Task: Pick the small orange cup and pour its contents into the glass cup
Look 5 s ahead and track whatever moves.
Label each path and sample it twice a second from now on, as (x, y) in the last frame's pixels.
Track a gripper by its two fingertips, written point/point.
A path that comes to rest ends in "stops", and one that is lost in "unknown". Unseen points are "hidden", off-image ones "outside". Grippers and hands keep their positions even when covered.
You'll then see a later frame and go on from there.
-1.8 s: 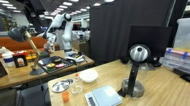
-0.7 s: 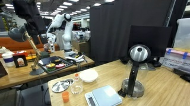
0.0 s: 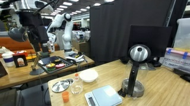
gripper: (47, 51)/(39, 51) (52, 58)/(44, 56) (52, 58)/(45, 56) (54, 56)/(46, 54) (54, 64)/(47, 61) (54, 64)/(47, 62) (55, 73)/(48, 69) (52, 94)/(47, 87) (53, 94)/(47, 87) (55, 100)/(49, 93) (61, 105)/(55, 96)

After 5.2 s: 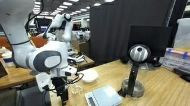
small orange cup: (66, 97) (66, 97) (66, 97) (66, 95) (67, 87) (60, 72) (60, 72) (61, 72) (64, 71) (69, 69) (70, 69)
gripper: (64, 104)/(59, 96) (68, 101)/(63, 92) (68, 100)/(64, 93) (69, 99)/(67, 95) (71, 89)/(67, 87) (64, 69)/(60, 70) (64, 72)/(60, 73) (64, 72)/(60, 73) (67, 71)/(63, 72) (73, 69)/(68, 71) (74, 69)/(68, 71)

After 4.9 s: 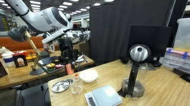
small orange cup: (70, 69) (69, 70) (71, 70) (74, 71) (75, 71) (75, 70) stops
gripper: (74, 69)/(68, 71) (73, 70)/(68, 72) (75, 71)/(70, 73) (76, 72)/(70, 75) (79, 71)/(74, 74) (78, 72)/(72, 76) (79, 68)/(74, 72) (78, 67)/(73, 71) (77, 66)/(72, 69) (76, 66)/(71, 70) (78, 68)/(73, 72)

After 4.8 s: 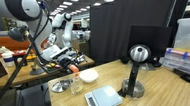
small orange cup: (73, 68) (74, 71) (74, 73) (75, 74) (76, 73) (77, 76) (77, 78) (73, 79) (67, 81) (61, 83) (62, 88)
gripper: (77, 68)/(72, 72) (78, 70)/(73, 74) (78, 72)/(73, 76) (79, 73)/(73, 77) (79, 72)/(74, 76) (80, 75)/(75, 79) (80, 78)/(75, 81) (77, 78)/(73, 79) (71, 81)/(67, 81) (63, 85)/(60, 83) (64, 90)/(61, 87)

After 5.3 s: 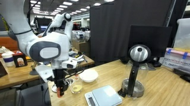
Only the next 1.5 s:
small orange cup: (60, 92) (58, 98) (60, 99) (62, 100)
gripper: (62, 95)/(59, 91) (60, 100)/(57, 97) (63, 100)/(59, 97) (68, 99)/(60, 93)

